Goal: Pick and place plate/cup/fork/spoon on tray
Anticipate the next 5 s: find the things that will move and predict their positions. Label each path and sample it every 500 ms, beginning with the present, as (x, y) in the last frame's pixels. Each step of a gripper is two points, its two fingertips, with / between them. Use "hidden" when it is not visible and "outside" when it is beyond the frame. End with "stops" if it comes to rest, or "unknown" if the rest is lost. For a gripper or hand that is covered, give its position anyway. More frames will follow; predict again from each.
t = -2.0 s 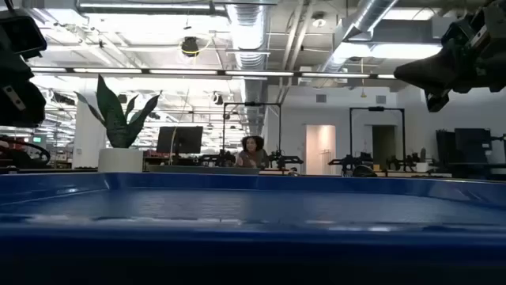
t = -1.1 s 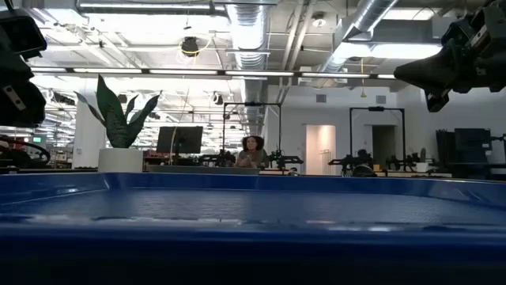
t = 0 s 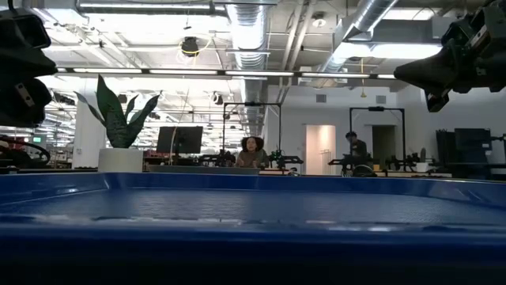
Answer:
robot's left gripper: (54, 70)/(54, 69) (81, 66)/(81, 65) (97, 56)/(97, 46) (107, 31)/outside (105, 39)/(108, 4) outside outside outside outside (224, 2)/outside (273, 120)/(282, 94)
robot's right gripper: (397, 71)/(395, 75) (396, 65)/(394, 70) (394, 54)/(392, 60) (392, 7)/(391, 29) (348, 75)/(362, 81) (344, 118)/(360, 123) (357, 147)/(374, 150) (352, 148)/(369, 151) (344, 144)/(361, 150) (348, 146)/(365, 151) (354, 157)/(371, 160)

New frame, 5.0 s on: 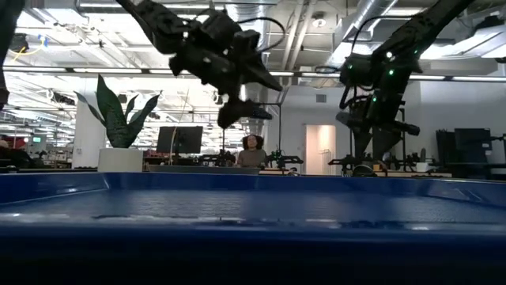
iridescent metal fork: hidden hidden hidden (338, 127) (294, 105) (265, 111) (277, 112) (275, 111) (264, 104) (213, 81) (140, 105)
robot's left gripper: (273, 120)/(282, 94) (274, 108)/(282, 83) (264, 105)/(273, 82) (264, 91)/(271, 68) (262, 97)/(271, 76) (257, 105)/(269, 87) (253, 108)/(266, 92) (257, 103)/(262, 96) (260, 93)/(260, 93) (239, 40)/(239, 40) (188, 95)/(188, 95)
robot's right gripper: (354, 157)/(371, 160) (357, 188)/(374, 189) (363, 183)/(364, 183) (336, 126)/(336, 126) (292, 99)/(293, 100) (262, 107)/(263, 108) (275, 108)/(278, 109) (272, 107)/(275, 109) (271, 93)/(277, 97) outside/(334, 16) outside

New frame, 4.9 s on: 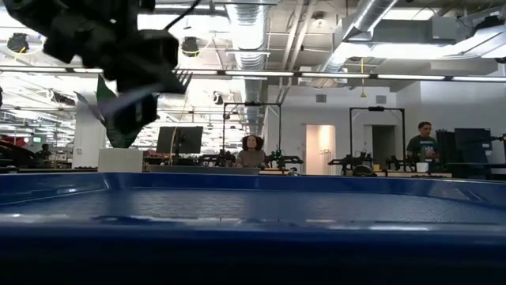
iridescent metal fork: (145, 93) (121, 151) (108, 171) (103, 177) (104, 183) (108, 186) (115, 191) (119, 194) stops
robot's left gripper: (185, 94)/(185, 94) (184, 141)/(184, 141) (167, 146)/(167, 146) (159, 159)/(159, 158) (153, 171)/(159, 153) (150, 166)/(155, 144) (149, 159)/(152, 139) (173, 109)/(178, 84) (174, 107)/(181, 87) (174, 112)/(182, 94) (180, 114)/(192, 94)
robot's right gripper: outside outside/(344, 6) outside/(344, 8) outside/(343, 10) outside/(343, 10) outside/(343, 10) (330, 46)/(342, 57) (310, 140)/(326, 141) (299, 183)/(315, 184) (308, 187)/(309, 187) (303, 145)/(303, 145)

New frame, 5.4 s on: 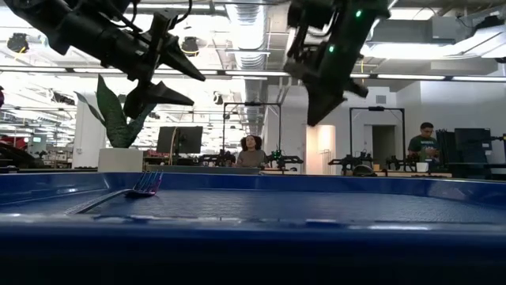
silver metal spoon: hidden hidden hidden (309, 116) (274, 101) (259, 116) (261, 112) (261, 103) (255, 91) (248, 88) (247, 87)
robot's left gripper: (195, 103)/(205, 82) (194, 107)/(205, 81) (196, 105)/(208, 79) (204, 98)/(213, 67) (201, 105)/(212, 72) (205, 106)/(216, 73) (209, 110)/(221, 77) (211, 107)/(222, 74) (214, 100)/(223, 69) (217, 93)/(223, 72) (218, 87)/(222, 75)
robot's right gripper: (308, 124)/(310, 125) (295, 188)/(308, 188) (306, 186)/(307, 186) (297, 113)/(297, 114) (261, 96)/(262, 96) (249, 114)/(249, 114) (251, 117)/(252, 117) (260, 104)/(260, 104) (264, 96)/(264, 95) (257, 84)/(257, 83) (258, 86)/(258, 85)

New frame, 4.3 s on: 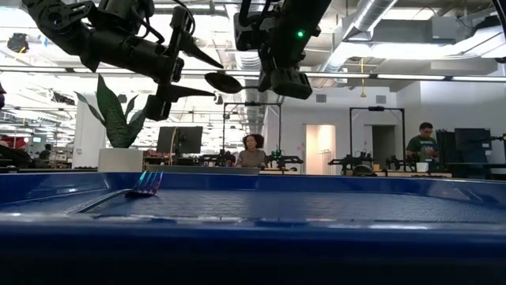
silver metal spoon: (249, 88) (247, 87) (246, 87) (243, 85) (227, 103) (203, 133) (179, 163) (174, 173) (175, 178) (177, 184) (179, 192)
robot's left gripper: (216, 94)/(223, 70) (217, 91)/(222, 74) (219, 84)/(221, 79) (217, 89)/(217, 89) (197, 107)/(197, 107) (178, 99)/(178, 99) (196, 106)/(196, 106) (200, 127)/(200, 127) (196, 157)/(196, 157) (198, 161)/(198, 161) (202, 170)/(198, 165)
robot's right gripper: (261, 89)/(261, 88) (258, 85)/(258, 84) (259, 86)/(259, 85) (253, 96)/(255, 87) (311, 112)/(309, 104) (428, 96)/(414, 83) (409, 95)/(402, 84) (397, 92)/(392, 80) (392, 91)/(388, 79) stops

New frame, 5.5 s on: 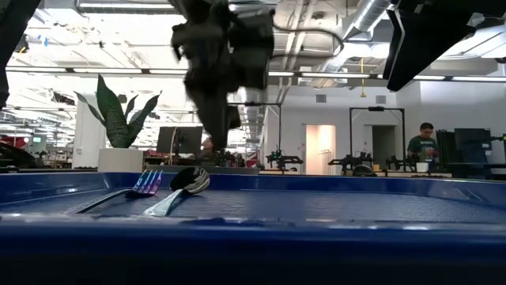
grey round plate: (203, 170) (203, 170) (203, 170) (203, 170) (203, 170) (203, 170) (200, 170) (191, 169) (214, 138) (229, 101) (244, 63)
robot's left gripper: (222, 147)/(218, 138) (210, 16)/(207, 3) (147, 1)/outside (137, 12)/outside (136, 19)/outside (135, 28)/(138, 4) (133, 34)/(136, 13) (132, 37)/(137, 17) (137, 46)/(145, 27) (159, 39)/(168, 19) (186, 55)/(195, 36)
robot's right gripper: (390, 91)/(387, 80) (393, 85)/(394, 76) (314, 82)/(325, 74) (278, 139)/(296, 142) (249, 155)/(269, 162) (244, 164)/(262, 172) (243, 171)/(256, 178) (247, 174)/(248, 175) (259, 133)/(259, 133) (282, 65)/(282, 65) (292, 47)/(292, 48)

